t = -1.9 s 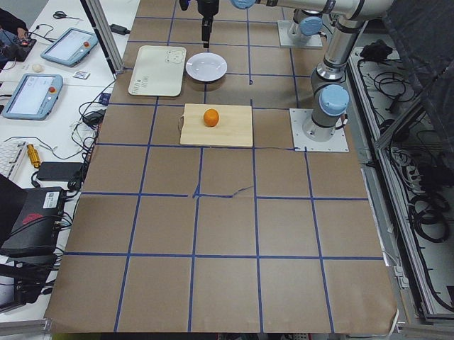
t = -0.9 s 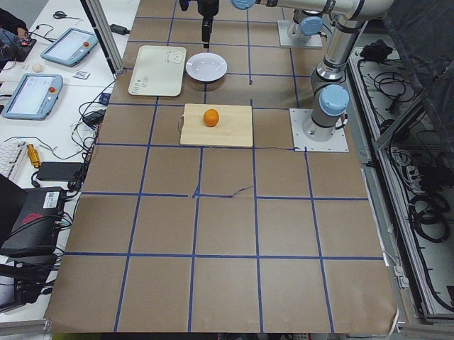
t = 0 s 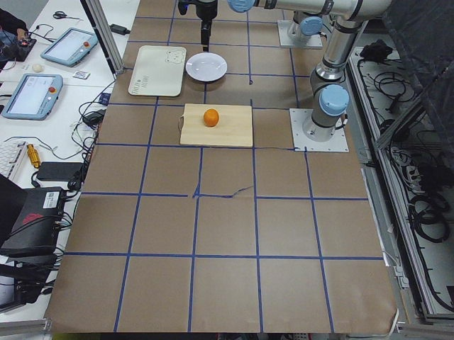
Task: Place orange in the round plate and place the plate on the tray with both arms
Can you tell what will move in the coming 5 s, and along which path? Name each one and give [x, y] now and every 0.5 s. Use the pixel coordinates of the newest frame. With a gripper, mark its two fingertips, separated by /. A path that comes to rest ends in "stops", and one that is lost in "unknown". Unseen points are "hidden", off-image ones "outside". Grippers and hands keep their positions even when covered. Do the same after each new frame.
orange: [211, 118] [211, 118] [211, 118] [211, 118] [211, 118] [208, 100] [205, 74] [206, 65] stops
robot's left gripper: [206, 51]/[209, 37] [206, 76]/[207, 61] [208, 106]/[208, 92] [211, 120]/[212, 106] [213, 124]/[213, 112] [207, 112]/[206, 100] [205, 79]/[204, 68] [210, 66]/[208, 55] [213, 70]/[210, 57] [210, 65]/[207, 52] [213, 43]/[211, 30]

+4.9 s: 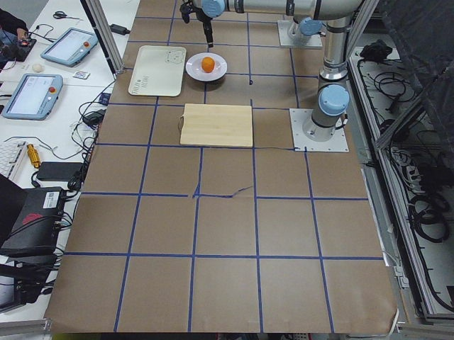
orange: [208, 64] [208, 64] [208, 64] [208, 64] [208, 64] [208, 64] [208, 64] [208, 64] [207, 65] [207, 68] [210, 73]
robot's left gripper: [212, 48]/[210, 35] [215, 38]/[214, 25] [215, 45]/[215, 31] stops
robot's right gripper: outside outside [201, 14]/[203, 14] [208, 33]/[209, 37] [211, 41]/[211, 46] [214, 46]/[214, 52] [216, 49]/[215, 54] [219, 53]/[218, 59] [222, 58]/[221, 63] stops

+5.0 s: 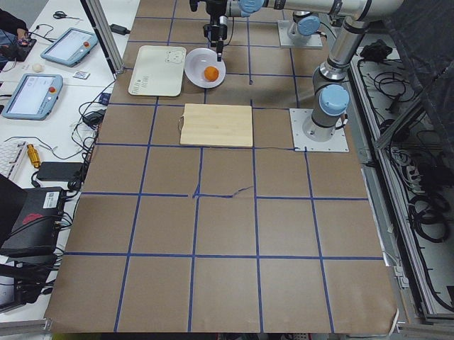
orange: [211, 74] [202, 65] [187, 56] [160, 47] [157, 58] [156, 66] stops
white round plate: [205, 68] [198, 60] [187, 51] [164, 44] [160, 55] [158, 64] stops
robot's right gripper: [221, 61]/[221, 61] [219, 55]/[219, 55] [205, 41]/[205, 42] [182, 37]/[183, 37] [175, 46]/[175, 47] [176, 55]/[177, 56] [177, 56]/[179, 59] [174, 49]/[178, 54] [178, 31]/[183, 32] [196, 10]/[200, 6] outside

